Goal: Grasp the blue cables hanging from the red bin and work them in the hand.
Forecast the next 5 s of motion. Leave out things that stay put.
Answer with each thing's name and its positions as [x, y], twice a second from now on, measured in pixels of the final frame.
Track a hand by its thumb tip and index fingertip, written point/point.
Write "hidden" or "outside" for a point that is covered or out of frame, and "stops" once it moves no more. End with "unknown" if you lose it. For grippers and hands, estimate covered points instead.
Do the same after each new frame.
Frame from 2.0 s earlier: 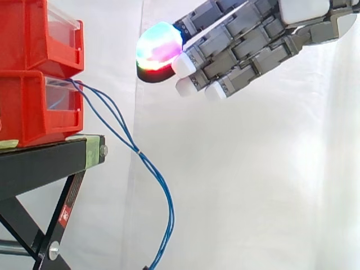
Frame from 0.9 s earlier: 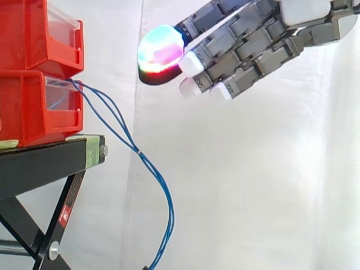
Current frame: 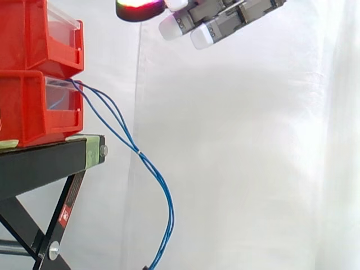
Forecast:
five-fingered robot hand: [217, 0]/[124, 3] [260, 10]/[177, 118] [263, 61]/[180, 148] [266, 111]/[184, 178] [249, 94]/[175, 159] [225, 100]/[165, 161] [211, 108]/[162, 164] [186, 114]/[144, 167] [158, 147]/[121, 197] [134, 190]/[101, 237] [131, 190]/[100, 246]

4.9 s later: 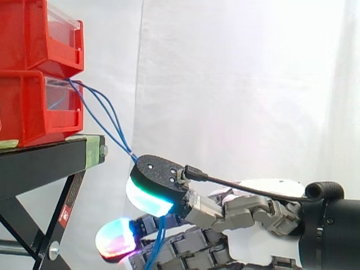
blue cable bundle: [145, 172] [144, 170] [145, 171] [160, 167] [175, 163] [188, 158] [197, 150] [208, 141] [224, 131] [233, 124] [242, 117]
five-fingered robot hand: [131, 190]/[101, 244] [128, 190]/[97, 255] [115, 197]/[85, 269] [120, 184]/[90, 268] [124, 172]/[94, 266] [129, 158]/[97, 260] [134, 138]/[99, 237] [150, 122]/[112, 208] [181, 113]/[141, 173] [198, 99]/[161, 158] [215, 86]/[181, 142]

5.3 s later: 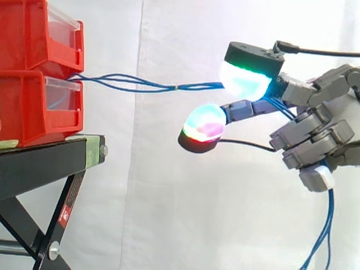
blue cable bundle: [247, 113] [255, 111] [255, 106] [249, 92] [242, 74] [229, 57] [228, 54] [229, 55] [231, 55] stops
five-fingered robot hand: [226, 78]/[192, 133] [235, 77]/[207, 133] [237, 73]/[210, 125] [233, 54]/[209, 107] [227, 26]/[209, 87] [215, 1]/[201, 52] [209, 7]/[202, 45] [209, 9]/[207, 44] [209, 13]/[210, 45] [211, 11]/[214, 49] [210, 15]/[214, 47]

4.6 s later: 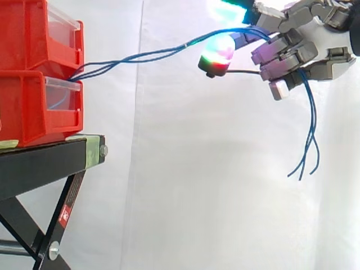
blue cable bundle: [234, 57] [233, 54] [231, 49] [227, 47] [221, 49] [214, 52] [219, 66] [231, 87] [236, 96] stops
five-fingered robot hand: [212, 11]/[215, 49] [210, 16]/[214, 46] [202, 17]/[209, 42] [197, 14]/[206, 38] [190, 16]/[199, 40] [183, 18]/[192, 42] [187, 35]/[197, 58] [199, 67]/[211, 86] [204, 80]/[217, 98] stops

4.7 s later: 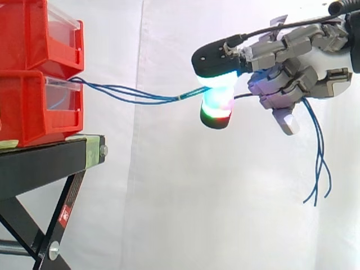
blue cable bundle: [236, 96] [236, 96] [236, 96] [236, 96] [236, 96] [233, 89] [219, 56] [205, 22] [199, 38] [193, 54] [188, 55]
five-fingered robot hand: [204, 80]/[217, 98] [204, 81]/[217, 98] [204, 81]/[217, 98] [204, 80]/[217, 98] [204, 80]/[217, 97] [201, 73]/[213, 90] [183, 36]/[196, 53] [165, 0]/[178, 15] [158, 15]/[172, 33] [151, 31]/[166, 52] [145, 30]/[158, 53]

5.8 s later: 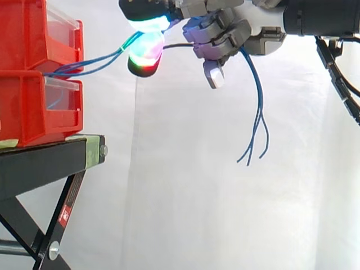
blue cable bundle: [180, 52] [185, 52] [184, 57] [181, 54] [187, 47] [183, 57] [181, 60] [184, 51] [186, 46] [178, 46] [172, 44]
five-fingered robot hand: [134, 24]/[144, 49] [136, 32]/[133, 55] [134, 35]/[128, 60] [132, 27]/[126, 57] [136, 20]/[131, 51] [133, 30]/[131, 63] [130, 31]/[133, 65] [124, 19]/[138, 51] [118, 12]/[140, 42] [108, 17]/[133, 41] [100, 19]/[127, 38]

